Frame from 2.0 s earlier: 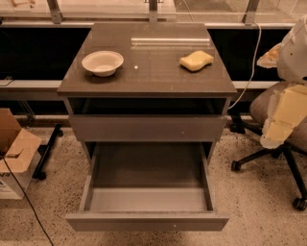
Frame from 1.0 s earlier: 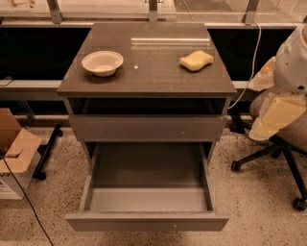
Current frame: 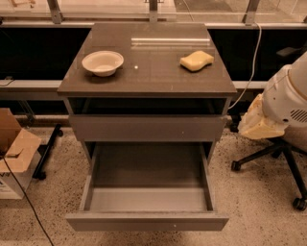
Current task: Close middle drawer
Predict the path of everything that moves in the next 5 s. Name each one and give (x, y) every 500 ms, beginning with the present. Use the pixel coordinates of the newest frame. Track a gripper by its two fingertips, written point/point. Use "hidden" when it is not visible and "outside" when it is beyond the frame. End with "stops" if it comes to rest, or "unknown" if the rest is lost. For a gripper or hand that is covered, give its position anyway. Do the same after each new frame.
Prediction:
robot gripper: (241, 133)/(239, 127) (238, 144)/(236, 139) (229, 165)/(227, 159) (227, 184)/(226, 178) (225, 197)/(224, 191) (222, 206)/(220, 200) (216, 210)/(215, 204) (209, 218)/(208, 212) (202, 223)/(201, 217) (196, 228)/(195, 223) (191, 230)/(190, 224)

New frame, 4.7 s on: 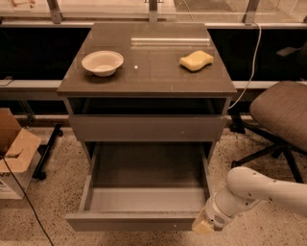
gray middle drawer: (148, 188) (148, 186) (148, 184) (147, 179) (148, 172) (148, 167) (148, 167) (148, 166) (148, 163) (148, 160) (148, 158)
robot gripper: (194, 230)/(193, 225) (189, 229)/(189, 224) (184, 229)/(184, 223) (182, 220)/(182, 215) (180, 211)/(179, 206) (178, 203)/(178, 198) (180, 199)/(180, 194) (183, 195)/(182, 190) (184, 187)/(183, 183) (184, 179)/(184, 174) (184, 175)/(184, 171)

